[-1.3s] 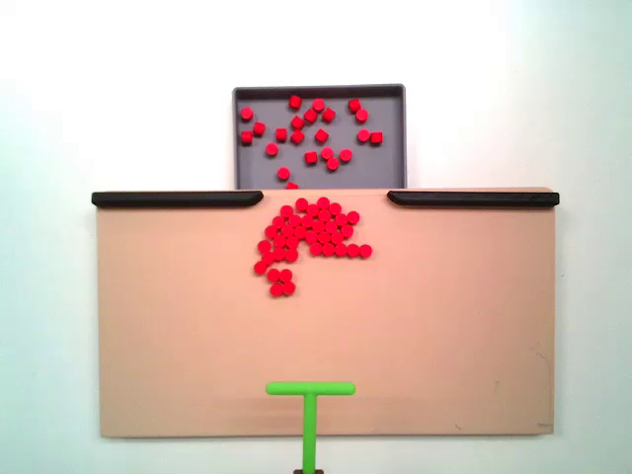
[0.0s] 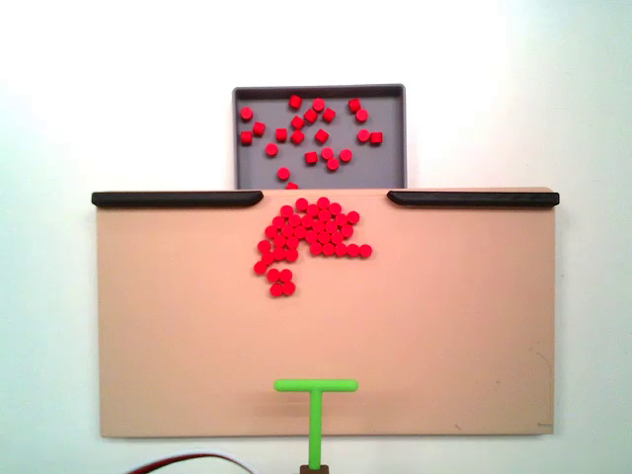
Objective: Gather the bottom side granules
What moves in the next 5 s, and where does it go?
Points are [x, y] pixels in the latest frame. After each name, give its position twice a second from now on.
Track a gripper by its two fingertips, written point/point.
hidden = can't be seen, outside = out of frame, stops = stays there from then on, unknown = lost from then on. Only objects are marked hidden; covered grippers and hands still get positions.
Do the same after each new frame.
green T-shaped pusher: [315, 435] [316, 434] [318, 434] [320, 434] [320, 435] [313, 428] [302, 411] [293, 390] [285, 370] [277, 349] [271, 329]
black robot gripper: outside outside outside outside outside outside [283, 451]/[318, 453] [274, 428]/[308, 431] [266, 406]/[298, 409] [258, 384]/[290, 388] [253, 363]/[284, 367]

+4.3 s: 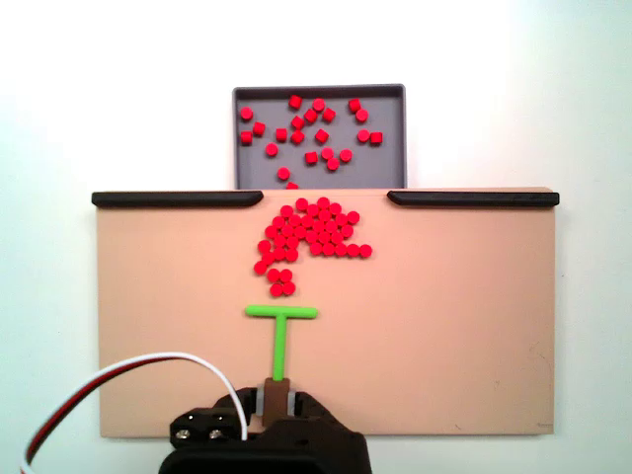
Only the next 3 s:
green T-shaped pusher: [279, 357] [273, 337] [267, 316] [266, 318] [298, 374] [331, 396] [327, 397]
black robot gripper: [261, 392]/[292, 396] [255, 371]/[286, 375] [249, 350]/[280, 354] [247, 353]/[279, 357] [278, 415]/[313, 418] [313, 440]/[349, 443] [309, 440]/[345, 443]

